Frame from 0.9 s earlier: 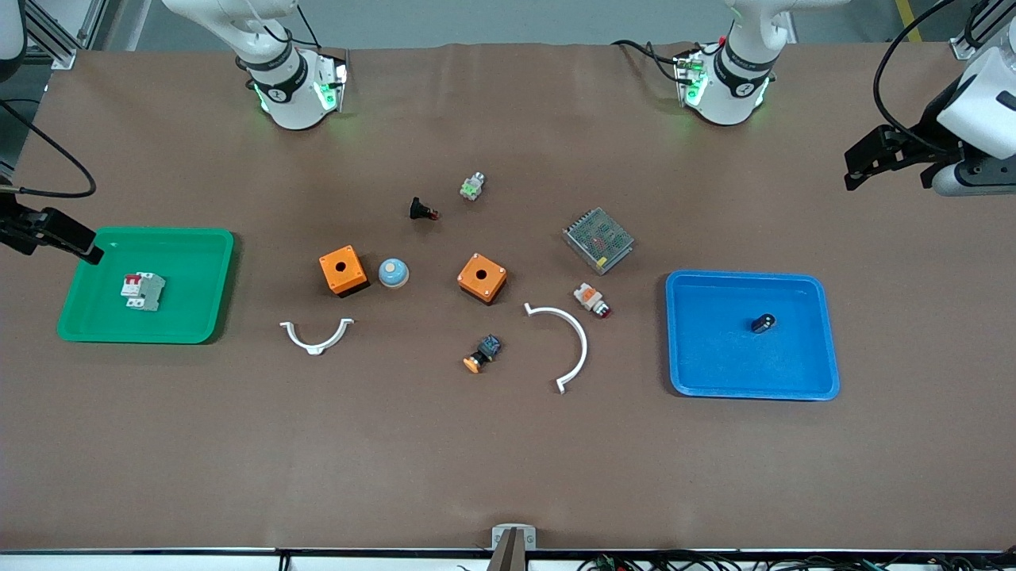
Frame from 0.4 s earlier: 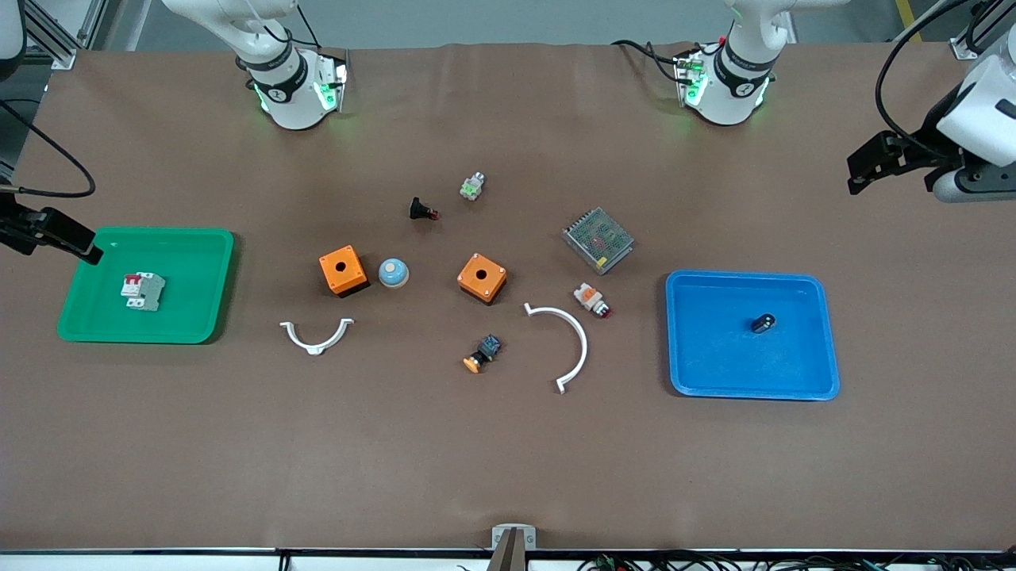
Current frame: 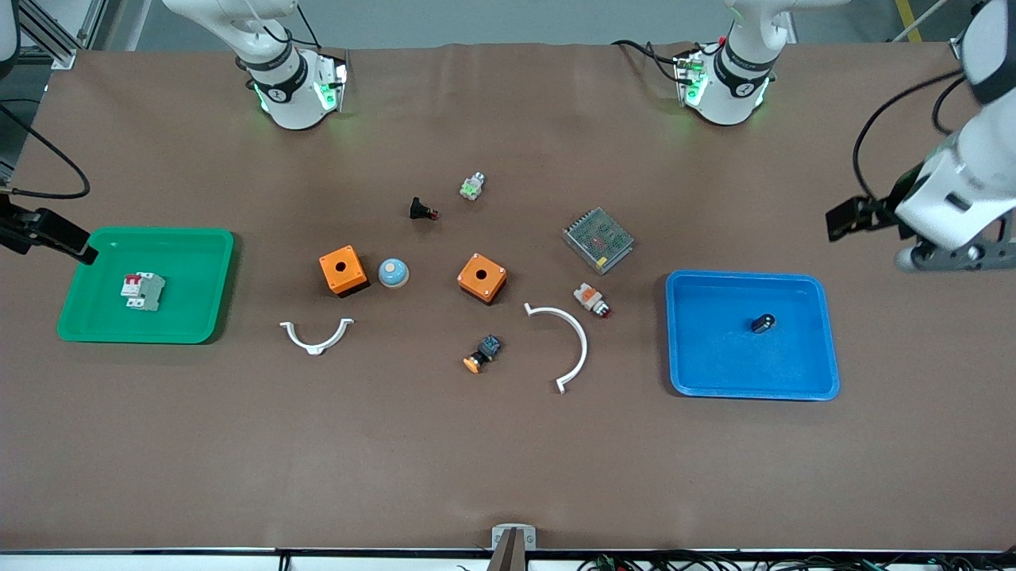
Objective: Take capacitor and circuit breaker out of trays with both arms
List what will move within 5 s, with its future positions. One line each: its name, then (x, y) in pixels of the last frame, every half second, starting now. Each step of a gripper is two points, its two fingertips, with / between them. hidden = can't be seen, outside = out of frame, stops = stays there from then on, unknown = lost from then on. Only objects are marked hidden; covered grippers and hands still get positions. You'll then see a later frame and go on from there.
white and red circuit breaker: (143, 290) (143, 290) (143, 290) (143, 290) (143, 290) (143, 290) (143, 291) (143, 291) (162, 288) (231, 275) (301, 263)
robot's left gripper: (833, 237)/(897, 235) (794, 303)/(846, 301) (757, 319)/(796, 317) (747, 320)/(780, 319) (752, 320)/(776, 319) (755, 328)/(771, 328) (699, 325)/(715, 325) (586, 287)/(602, 285) (536, 253)/(550, 248) (531, 257)/(545, 252) (531, 278)/(568, 262)
robot's right gripper: (30, 249)/(91, 259) (21, 251)/(80, 263) (23, 255)/(84, 268) (45, 246)/(103, 255) (54, 257)/(103, 258) (92, 269)/(134, 268) (120, 283)/(156, 283) (128, 287)/(148, 287) (129, 289)/(146, 288) (124, 273)/(144, 272) (255, 255)/(276, 257)

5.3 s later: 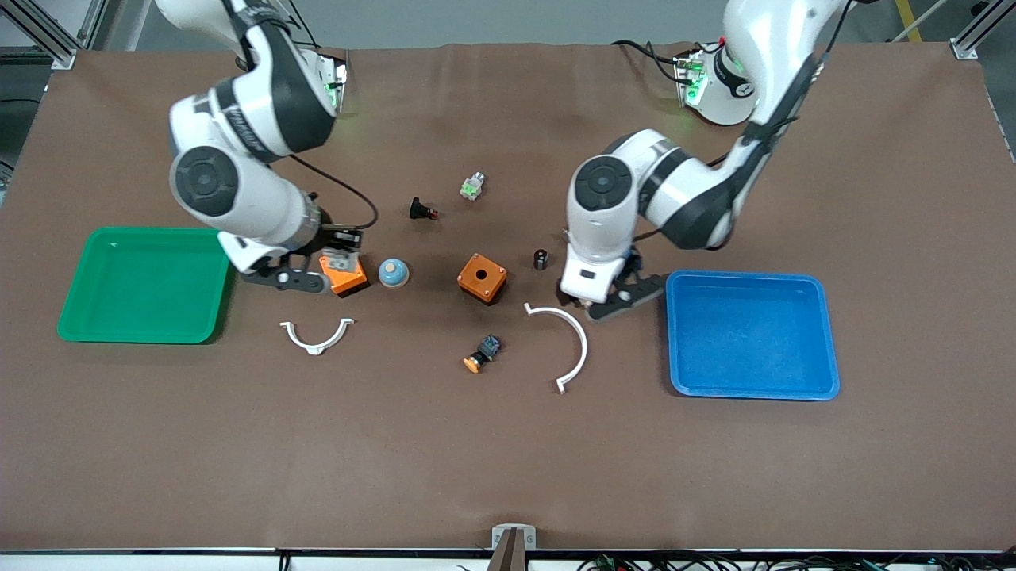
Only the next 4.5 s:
white and red circuit breaker: (340, 255) (402, 267) (421, 268) stops
robot's left gripper: (576, 302)/(619, 282) (703, 332)/(758, 317) (804, 288)/(870, 280) (825, 242)/(895, 237) (844, 219)/(912, 216) (851, 207)/(919, 203) (850, 202)/(918, 199) (849, 202)/(917, 199) (847, 202)/(916, 199) (839, 202)/(907, 198)
robot's right gripper: (332, 244)/(352, 246) (399, 254)/(417, 256) (414, 258)/(432, 261) (419, 264)/(436, 267) (388, 244)/(427, 251) (275, 210)/(322, 216) (140, 214)/(192, 215) (67, 213)/(126, 214) (40, 229)/(102, 229) (8, 256)/(77, 256)

